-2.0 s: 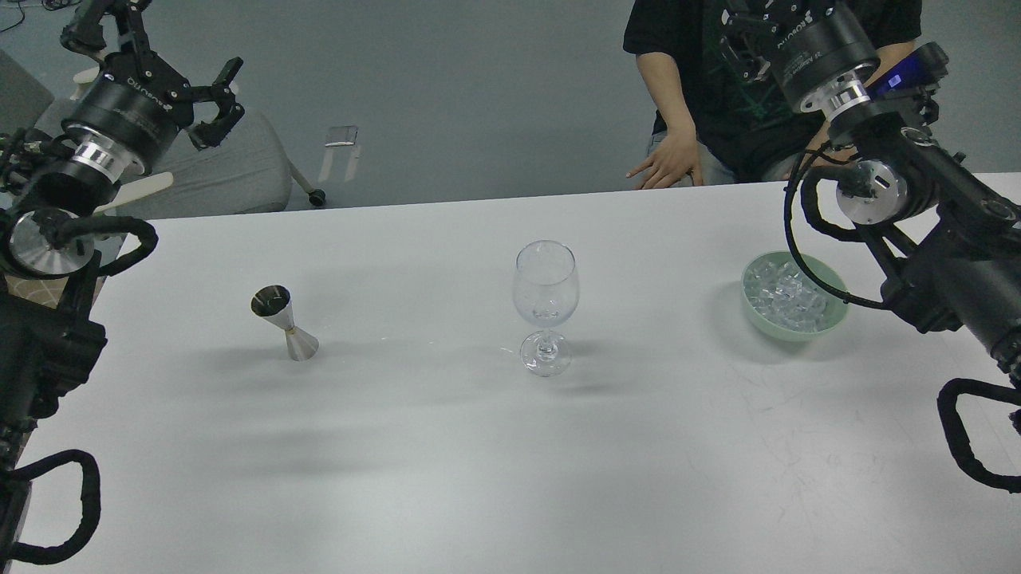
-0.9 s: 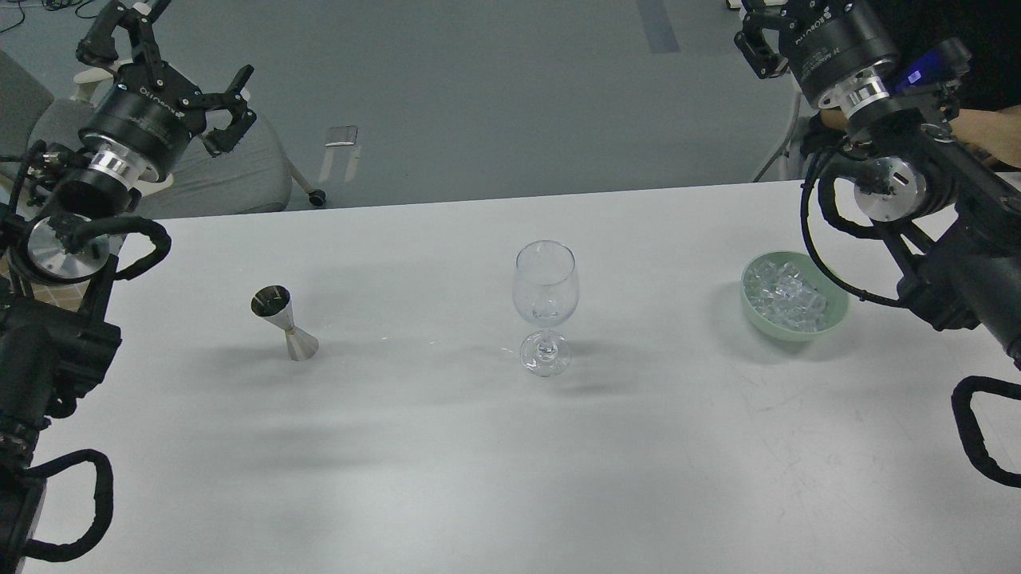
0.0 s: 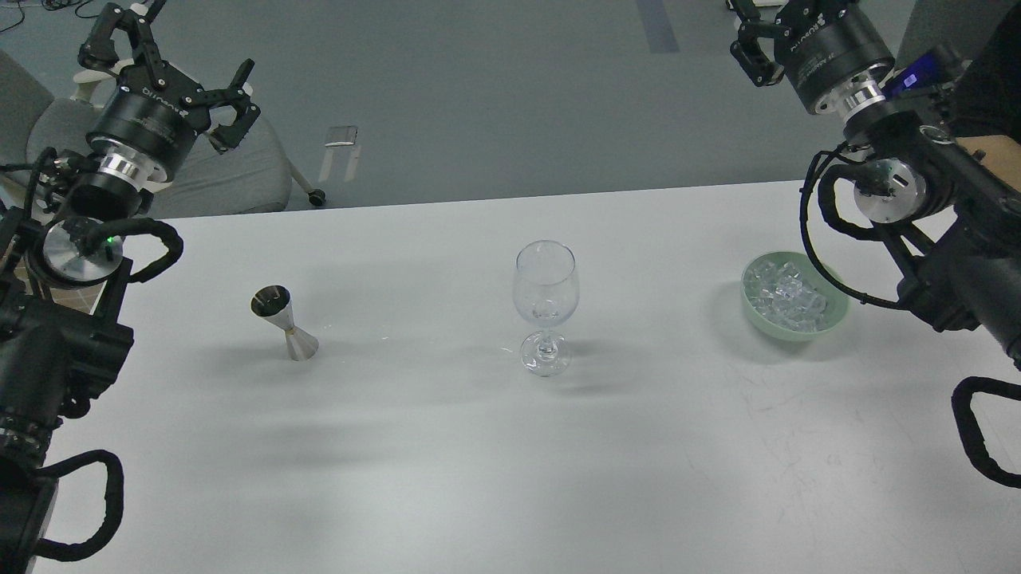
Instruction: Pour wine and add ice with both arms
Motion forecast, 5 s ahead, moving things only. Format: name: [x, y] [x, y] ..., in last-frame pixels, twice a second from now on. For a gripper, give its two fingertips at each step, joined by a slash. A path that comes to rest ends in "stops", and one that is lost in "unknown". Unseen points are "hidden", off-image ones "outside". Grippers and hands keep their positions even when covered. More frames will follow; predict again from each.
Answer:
robot's left gripper: outside/[244, 58] outside/[248, 55] [195, 1]/[269, 65] [201, 24]/[272, 89] [119, 132]/[201, 188] [123, 266]/[206, 304] [176, 333]/[253, 354] [219, 346]/[287, 364] [247, 315]/[311, 333] [268, 299]/[324, 317] [284, 293]/[309, 300]
robot's right gripper: outside outside/[710, 11] outside/[714, 16] outside/[717, 20] outside/[716, 28] outside/[713, 35] outside/[714, 43] outside/[711, 49] stops

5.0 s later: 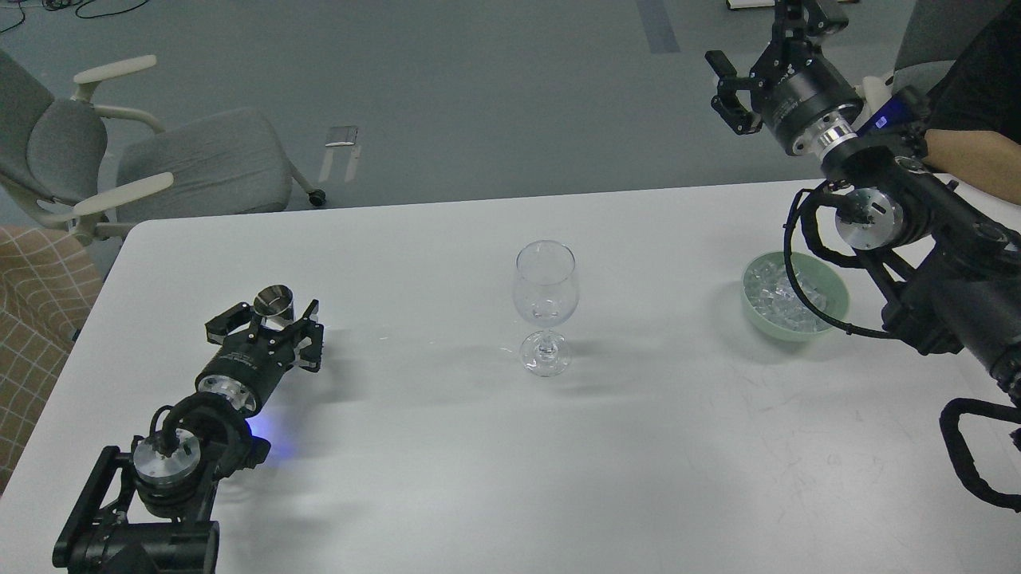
steel jigger: [286, 322] [285, 301] [283, 264] [304, 198] [364, 198] [423, 199] [466, 202] [484, 212] [484, 215] [483, 220] [472, 212]
robot's left gripper: [284, 293]/[309, 300] [292, 295]/[296, 296] [289, 244]/[289, 244] [317, 188]/[317, 188] [386, 162]/[386, 162] [460, 179]/[460, 179] [480, 189]/[480, 189] [498, 202]/[498, 202] [496, 204]/[496, 204] [493, 203]/[493, 203] [480, 191]/[480, 191]

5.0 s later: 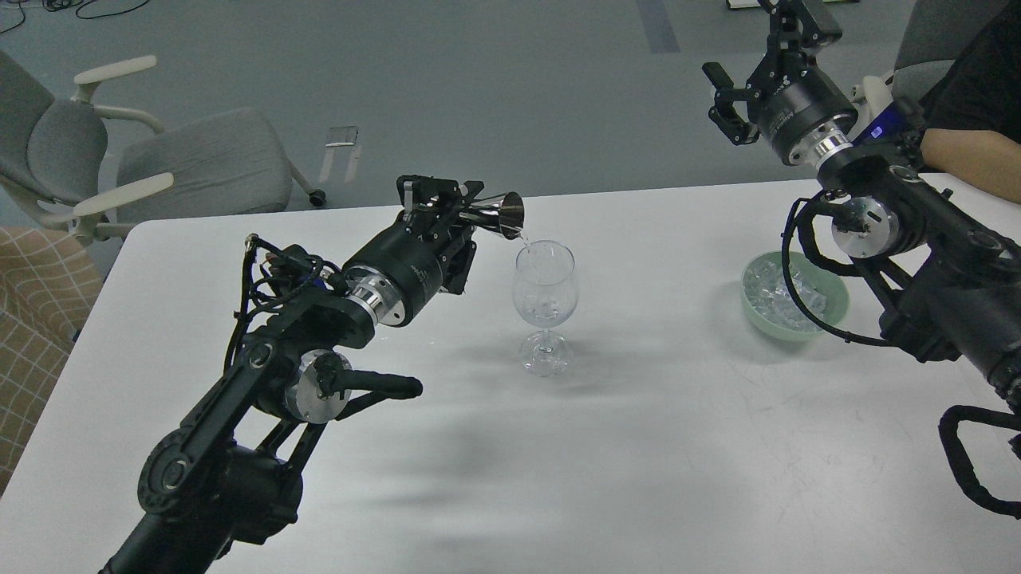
steel jigger: [472, 212] [467, 209] [469, 205] [472, 204] [419, 214] [348, 223] [321, 267] [322, 306] [321, 319] stops
robot's left gripper: [479, 191]/[479, 191] [474, 184]/[474, 184] [490, 180]/[490, 180] [487, 178]/[487, 178] [486, 176]/[486, 178] [378, 189]/[384, 194] [330, 259]/[341, 264] [322, 291]/[339, 298] [314, 286]/[344, 299] [295, 283]/[353, 310] [282, 290]/[341, 323]

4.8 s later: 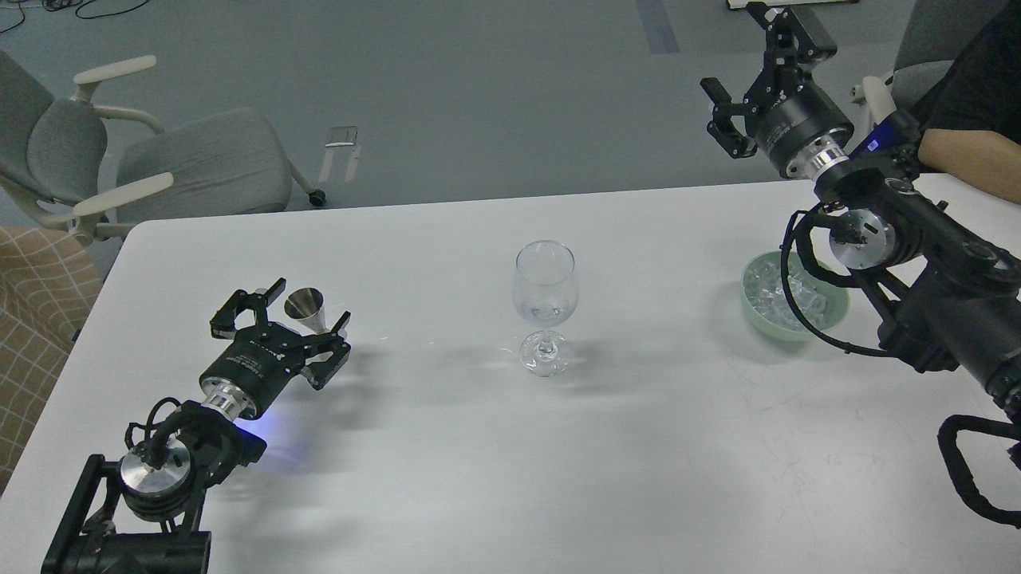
clear ice cube: [782, 289] [782, 289] [782, 289] [782, 289] [782, 289] [782, 289] [782, 289] [782, 289] [782, 287] [797, 257] [766, 181]
robot's left gripper: [284, 282]/[343, 313] [244, 326]/[302, 365] [61, 206]/[137, 254] [61, 53]/[142, 115] [142, 53]/[214, 115] [161, 65]/[230, 125] [164, 65]/[234, 124] [165, 65]/[235, 124] [170, 65]/[240, 125] stops
robot's right gripper: [750, 12]/[707, 81] [753, 15]/[710, 84] [779, 13]/[735, 82] [805, 44]/[799, 105] [811, 195]/[861, 197] [796, 275]/[850, 258] [780, 281]/[815, 267] [769, 290]/[801, 277] [779, 285]/[786, 282] [788, 265]/[788, 265] [770, 174]/[770, 174]

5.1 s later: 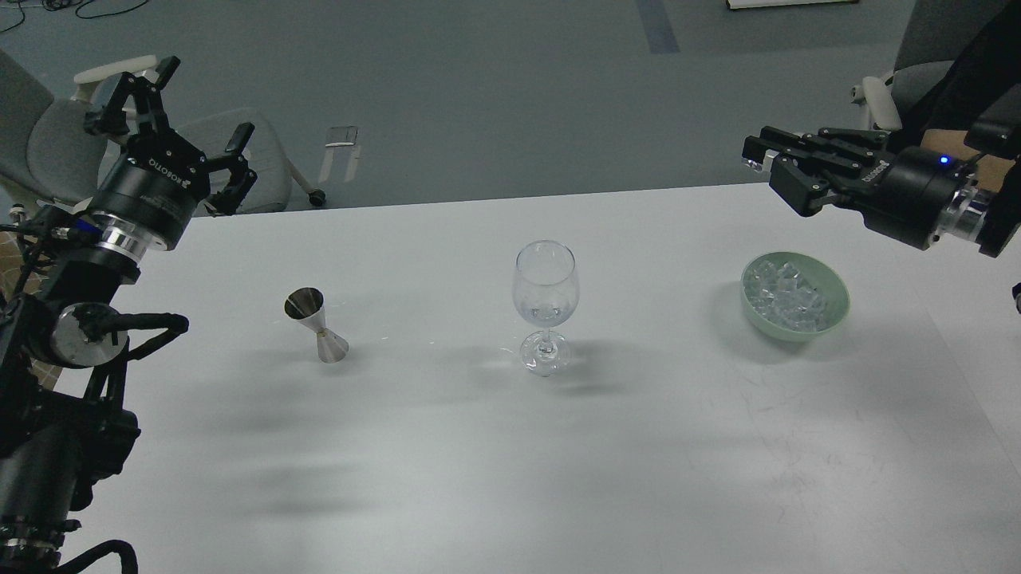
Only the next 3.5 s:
clear ice cube: [756, 163] [615, 169] [556, 230] [528, 260] [521, 260] [537, 286] [546, 302] [546, 303]
robot's right gripper: [754, 155]/[754, 155] [606, 162]/[606, 162] [536, 234]/[536, 234] [522, 257]/[522, 257] [504, 258]/[516, 243] [504, 254]/[523, 230] [527, 89]/[572, 81] outside

